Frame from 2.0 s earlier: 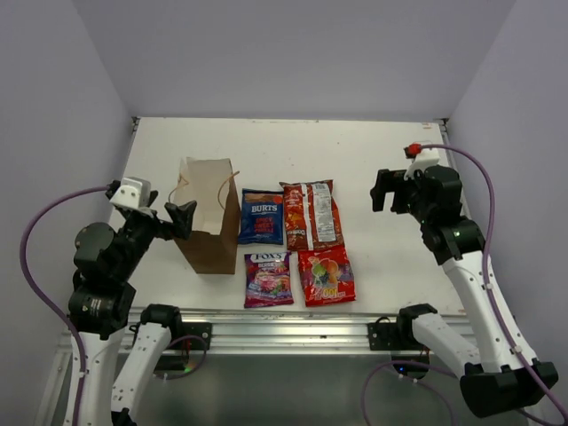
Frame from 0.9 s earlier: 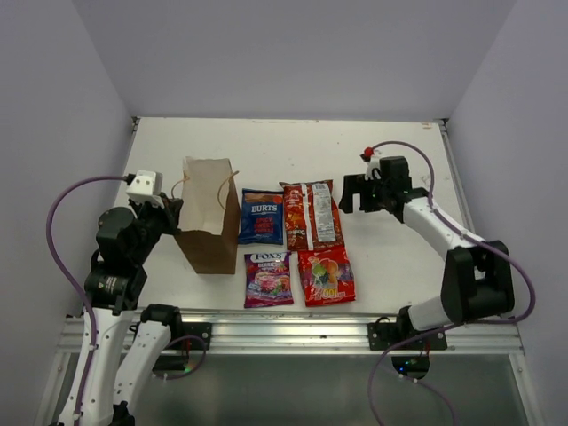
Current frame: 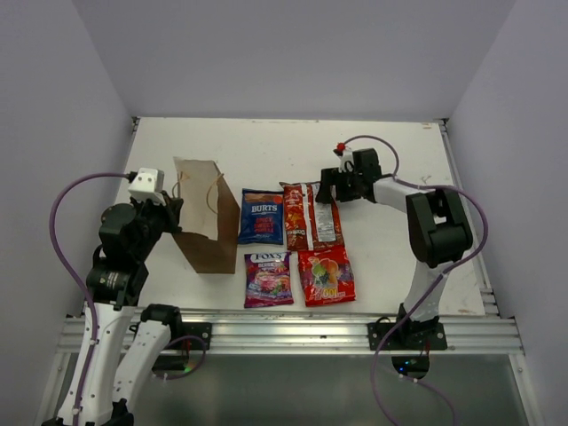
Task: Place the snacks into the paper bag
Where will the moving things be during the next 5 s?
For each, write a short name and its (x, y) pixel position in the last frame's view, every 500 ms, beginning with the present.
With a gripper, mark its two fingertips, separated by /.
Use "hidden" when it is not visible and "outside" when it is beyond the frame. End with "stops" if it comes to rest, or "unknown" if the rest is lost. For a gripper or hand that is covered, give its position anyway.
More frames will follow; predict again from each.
red Doritos chip bag: (312, 216) (311, 209) (282, 119) (247, 83) (221, 106) (191, 128) (184, 176) (187, 187) (188, 182) (188, 176) (196, 182)
robot's right gripper: (316, 200)/(336, 196) (318, 199)/(318, 198) (292, 97)/(293, 97) (251, 47)/(251, 47) (236, 91)/(236, 90) (205, 107)/(204, 107) (195, 156)/(195, 156) (199, 164)/(199, 163) (197, 157)/(197, 156) (195, 147)/(195, 146) (203, 153)/(204, 146)

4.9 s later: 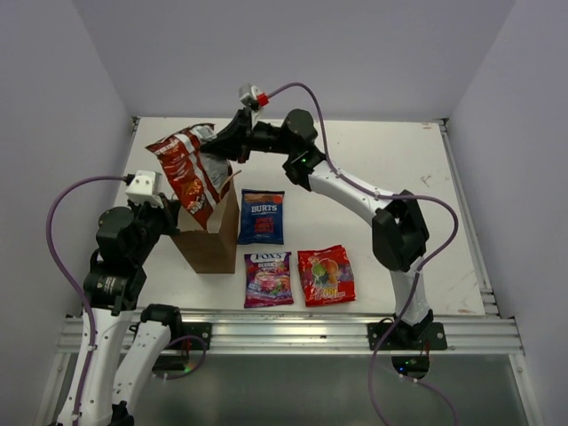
red Doritos chip bag: (193, 173) (208, 218) (209, 218) (209, 218) (209, 218) (209, 218) (209, 218) (211, 219) (210, 223) stops
red fruit candy bag: (326, 276) (326, 276) (326, 276) (326, 276) (331, 265) (337, 253) (266, 150) (210, 125) (191, 168) (186, 179) (179, 184)
robot's right gripper: (201, 147)/(202, 147) (204, 161)/(206, 132) (266, 176)/(288, 153) (316, 250)/(344, 241) (332, 257)/(337, 256) (328, 234)/(328, 234) (261, 114)/(261, 114) (200, 91)/(200, 91) (173, 158)/(174, 158) (182, 166)/(183, 165) (157, 173)/(158, 173)

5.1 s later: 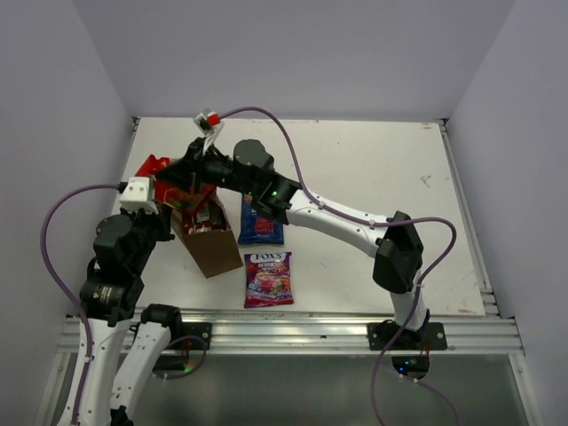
red fruit candy bag: (177, 185) (181, 191) (188, 201) (213, 214) stops
blue Burts chip bag: (261, 217) (261, 217) (261, 217) (265, 218) (265, 218) (265, 218) (265, 217) (266, 201) (267, 113) (211, 142) (202, 194)
robot's right gripper: (156, 174)/(156, 174) (158, 185)/(158, 185) (159, 202)/(181, 183) (214, 176)/(245, 148) (271, 207)/(299, 195) (259, 207)/(281, 200) (265, 208)/(283, 203) (275, 207)/(276, 206) (284, 103)/(285, 103) (200, 149)/(201, 148) (203, 181)/(215, 172)

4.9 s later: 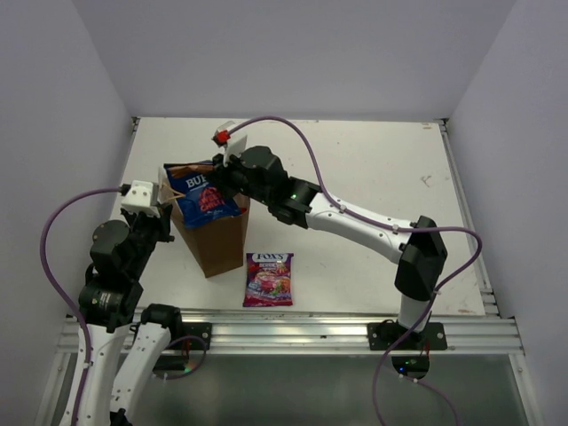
purple Fox's candy bag: (268, 280) (268, 280) (268, 280) (267, 279) (261, 275) (265, 221) (212, 155) (203, 189) stops
robot's right gripper: (207, 176)/(210, 174) (209, 185)/(237, 160) (280, 259)/(305, 243) (281, 279)/(305, 267) (275, 279)/(282, 275) (284, 232)/(285, 232) (237, 155)/(237, 154) (214, 197)/(227, 181) (232, 173)/(257, 151) (242, 189)/(261, 174) (236, 191)/(250, 180)

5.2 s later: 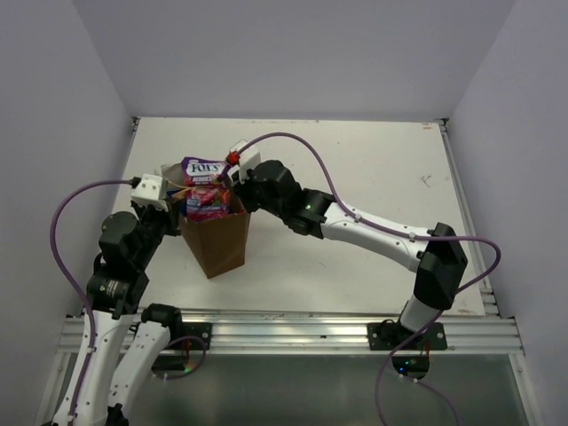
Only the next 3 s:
brown paper bag: (210, 219) (227, 214) (247, 211) (272, 217) (281, 218) (288, 220) (290, 218)
red fruit candy bag: hidden hidden (254, 212) (280, 222) (290, 224) (296, 226) (298, 226)
blue Burts chip bag: (203, 201) (222, 196) (244, 192) (271, 200) (280, 202) (286, 203) (290, 202)
purple Fox's candy bag: (206, 189) (218, 184) (233, 181) (262, 187) (270, 190) (280, 192) (289, 190)
robot's left gripper: (180, 199)/(180, 199) (184, 196)/(184, 196) (209, 191)/(209, 191) (250, 200)/(250, 200) (267, 197)/(267, 197) (273, 196)/(273, 196) (230, 156)/(248, 166)
robot's right gripper: (236, 189)/(237, 189) (247, 188)/(248, 188) (275, 181)/(275, 181) (301, 198)/(301, 198) (316, 201)/(317, 201) (326, 203)/(328, 203) (305, 188)/(340, 173)

